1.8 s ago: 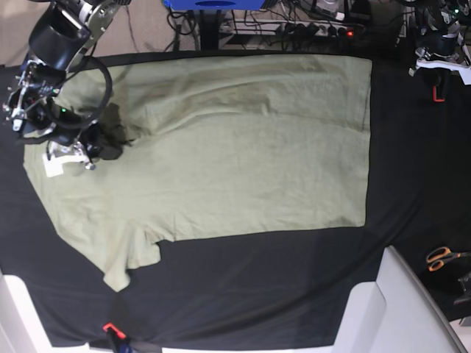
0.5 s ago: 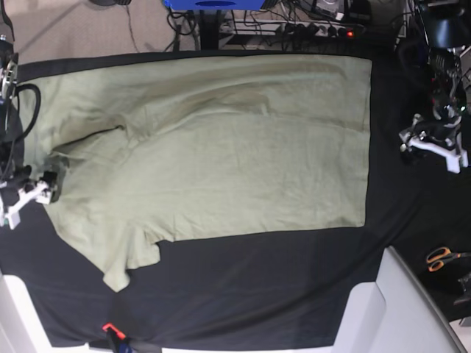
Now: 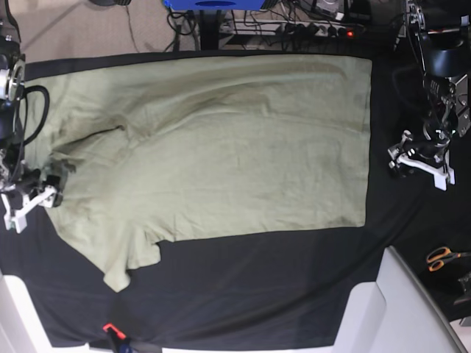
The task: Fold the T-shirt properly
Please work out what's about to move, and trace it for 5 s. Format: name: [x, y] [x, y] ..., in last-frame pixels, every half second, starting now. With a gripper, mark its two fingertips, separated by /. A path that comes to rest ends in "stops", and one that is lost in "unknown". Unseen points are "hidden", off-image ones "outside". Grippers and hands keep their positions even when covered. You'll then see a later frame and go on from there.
light green T-shirt: [197, 153] [197, 153] [197, 153] [197, 153] [196, 151] [195, 149] [192, 141] [190, 136] stops
robot's left gripper: [414, 164]/[393, 175] [384, 181]/[361, 190] [369, 186]/[346, 196] [346, 189]/[338, 192] [349, 190]/[348, 191] [352, 189]/[351, 189] [356, 173]/[354, 173] [354, 156]/[353, 156] [367, 157]/[350, 158] [411, 157]/[388, 163] [415, 152]/[392, 158]
robot's right gripper: [59, 205]/[39, 199] [61, 206]/[41, 201] [62, 206]/[42, 201] [62, 206]/[42, 201] [58, 206]/[57, 206] [50, 216]/[49, 216] [42, 198]/[41, 198] [60, 176]/[41, 174] [50, 211]/[25, 205] [68, 206]/[44, 200] [68, 204]/[50, 198]

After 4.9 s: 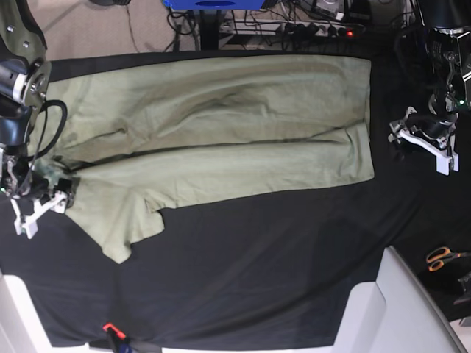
light green T-shirt: [193, 135] [193, 135] [193, 135] [193, 135] [192, 137] [193, 137] [192, 138] [192, 141] [199, 151] [198, 150] [196, 146]
robot's left gripper: [415, 152]/[393, 158] [415, 154]/[391, 161] [386, 167]/[359, 178] [367, 177]/[354, 183] [345, 190]/[344, 190] [344, 193]/[343, 194] [344, 194]/[343, 194] [349, 198]/[348, 198] [367, 227]/[366, 227] [368, 228]/[367, 228] [366, 216]/[365, 216]
robot's right gripper: [70, 205]/[48, 198] [61, 200]/[60, 200] [61, 200]/[60, 199] [61, 200]/[60, 199] [61, 200]/[60, 199] [69, 203]/[68, 203] [68, 208]/[67, 208] [66, 232]/[65, 232] [55, 243]/[55, 243] [53, 238]/[52, 238] [56, 228]/[55, 228]

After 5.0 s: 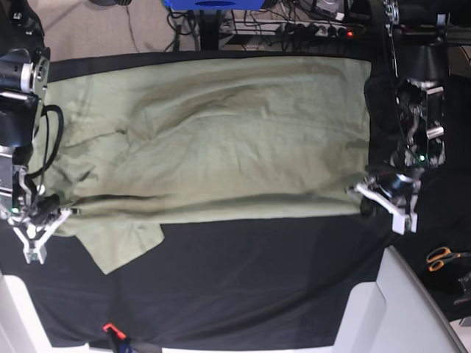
light green T-shirt: [196, 146] [194, 143] [190, 136] [188, 126] [187, 120] [184, 114] [184, 113] [184, 113] [184, 114] [182, 116] [183, 122]
robot's left gripper: [366, 216]/[365, 216] [361, 200]/[360, 200] [358, 182]/[357, 182] [360, 171]/[359, 170] [376, 155]/[374, 154] [361, 121]/[359, 120] [357, 107]/[356, 107] [358, 108]/[356, 108] [354, 106]/[353, 106] [354, 107]/[353, 106] [360, 120]/[358, 119]
robot's right gripper: [56, 228]/[55, 228] [57, 222]/[56, 222] [48, 202]/[48, 202] [36, 195]/[35, 195] [33, 166]/[32, 166] [36, 148]/[36, 148] [37, 161]/[6, 156] [78, 192]/[49, 191] [95, 189]/[66, 189] [81, 206]/[81, 206] [94, 233]/[93, 233]

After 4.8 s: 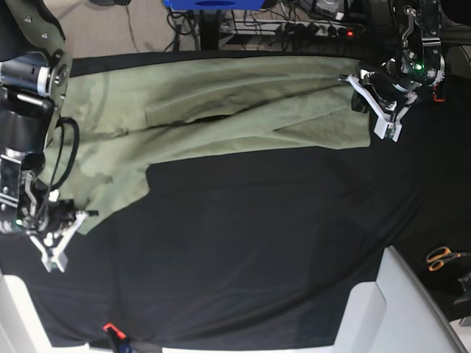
light green T-shirt: [182, 117] [186, 129] [188, 139] [188, 140] [186, 132] [187, 124] [188, 118] stops
robot's left gripper: [356, 109]/[355, 109] [374, 153]/[372, 153] [379, 195]/[378, 194] [363, 192]/[362, 192] [357, 171]/[356, 171] [361, 146]/[360, 146] [361, 127]/[360, 126] [361, 112]/[360, 111] [361, 115]/[360, 114] [360, 108]/[359, 108] [359, 108]/[358, 107]
robot's right gripper: [79, 226]/[78, 226] [91, 249]/[90, 249] [93, 280]/[92, 280] [95, 265]/[94, 265] [76, 246]/[76, 246] [52, 180]/[51, 180] [57, 145]/[56, 146] [61, 122]/[60, 122] [65, 109]/[64, 109] [72, 95]/[72, 95] [85, 96]/[84, 96]

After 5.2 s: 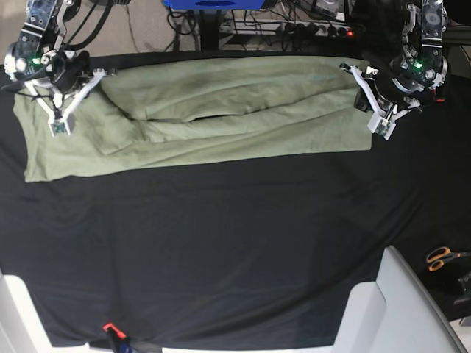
robot's left gripper: [359, 108]/[358, 107] [348, 103]/[347, 102] [356, 106]/[348, 102] [386, 129]/[356, 118] [348, 114]/[347, 114] [349, 104]/[348, 104] [349, 105]/[348, 104] [352, 118]/[351, 117] [379, 125]/[378, 125] [410, 116]/[409, 116] [408, 115]/[408, 115]
robot's right gripper: [85, 99]/[84, 99] [93, 120]/[77, 120] [48, 185]/[16, 176] [44, 188]/[20, 178] [41, 184]/[24, 177] [34, 176]/[33, 175] [23, 176]/[23, 176] [19, 184]/outside [81, 164]/[80, 164] [132, 144]/[132, 144] [120, 122]/[120, 122]

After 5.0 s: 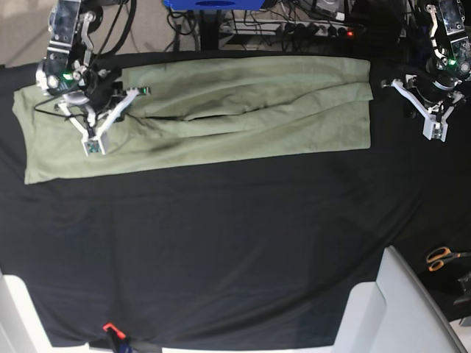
light green T-shirt: [188, 115] [188, 115] [188, 115] [188, 115] [188, 115] [188, 116] [206, 118] [248, 122] [225, 121] [219, 121] [217, 121]
robot's left gripper: [408, 115]/[408, 115] [406, 115]/[405, 115] [409, 117]/[405, 116] [420, 108]/[399, 111] [387, 100]/[358, 103] [359, 109]/[333, 109] [362, 118]/[361, 118] [393, 120]/[392, 120] [320, 133]/[319, 132] [274, 131]/[272, 130] [272, 135]/[270, 134]
robot's right gripper: [120, 122]/[120, 122] [135, 149]/[135, 149] [128, 125]/[128, 125] [108, 146]/[107, 146] [110, 140]/[110, 140] [109, 139]/[109, 139] [109, 135]/[109, 135] [114, 131]/[114, 131] stops

